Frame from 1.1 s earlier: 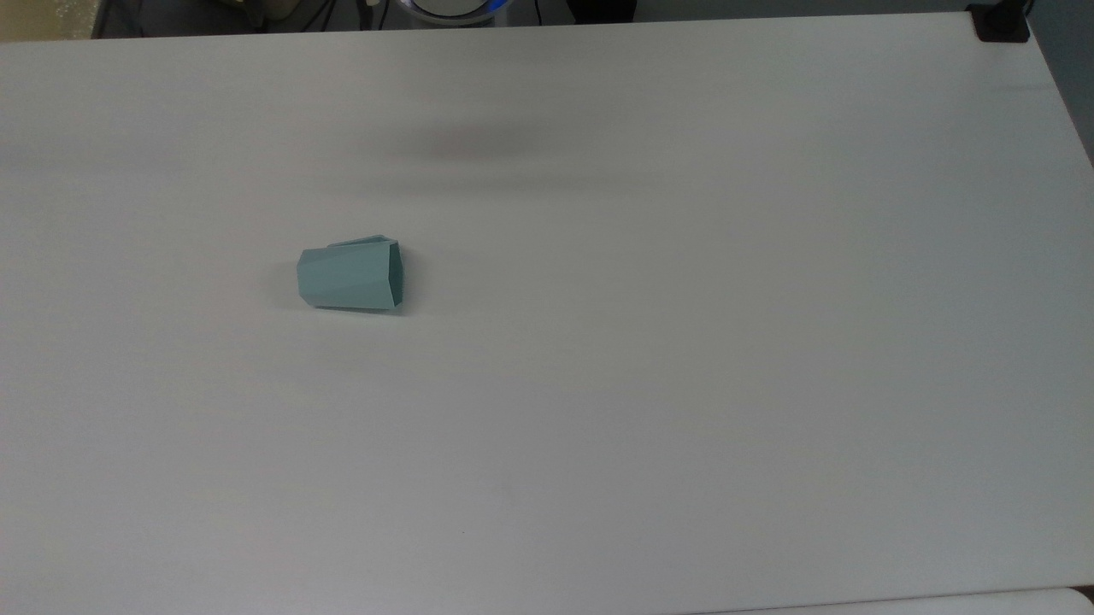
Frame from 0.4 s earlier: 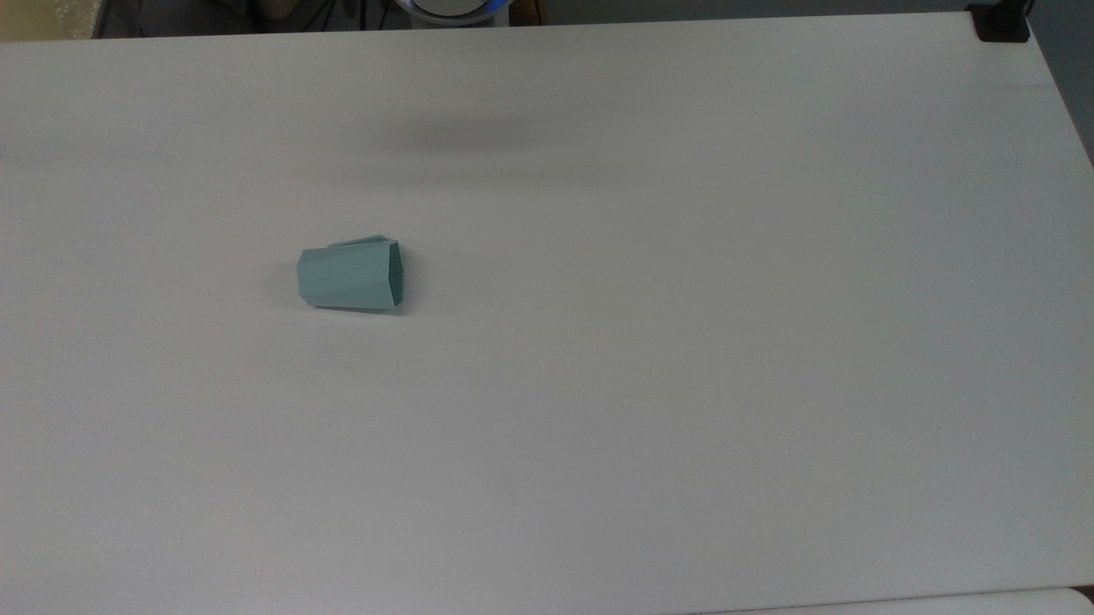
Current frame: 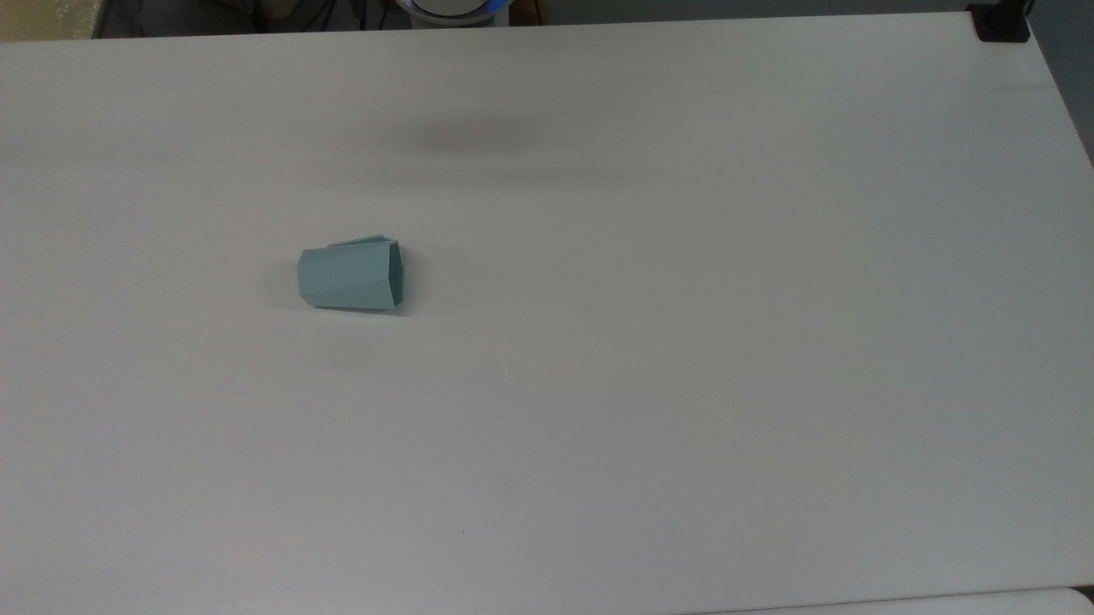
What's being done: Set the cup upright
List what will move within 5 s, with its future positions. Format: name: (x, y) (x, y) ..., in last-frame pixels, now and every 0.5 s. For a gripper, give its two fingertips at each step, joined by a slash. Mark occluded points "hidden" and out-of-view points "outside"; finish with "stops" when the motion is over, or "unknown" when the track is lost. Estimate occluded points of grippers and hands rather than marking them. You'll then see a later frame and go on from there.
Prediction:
black robot gripper: outside (308, 53)/(419, 77) (380, 128)/(476, 164) (415, 187)/(484, 225) (402, 215)/(464, 250) (369, 240)/(424, 272) (353, 257)/(390, 281) (346, 266)/(366, 281) (339, 268)/(352, 277) (337, 267)/(349, 275) (338, 236)/(349, 243)

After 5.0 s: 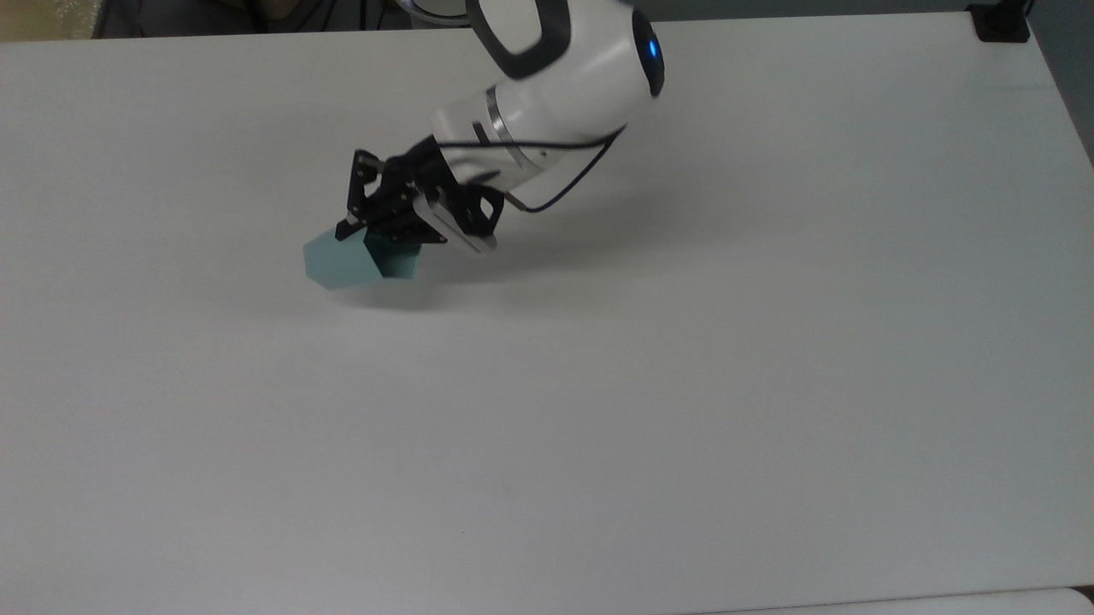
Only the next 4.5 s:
teal faceted cup: (362, 255) (404, 204) (424, 177) (437, 193) (440, 210) (443, 214) stops
black robot gripper: (338, 234)/(349, 241) (361, 192)/(371, 197) (376, 178)/(386, 181) (392, 196)/(403, 197) (399, 210)/(409, 212) (402, 216)/(413, 218) (397, 222)/(417, 225) (384, 219)/(429, 228) (348, 176)/(433, 188) (273, 50)/(378, 65)

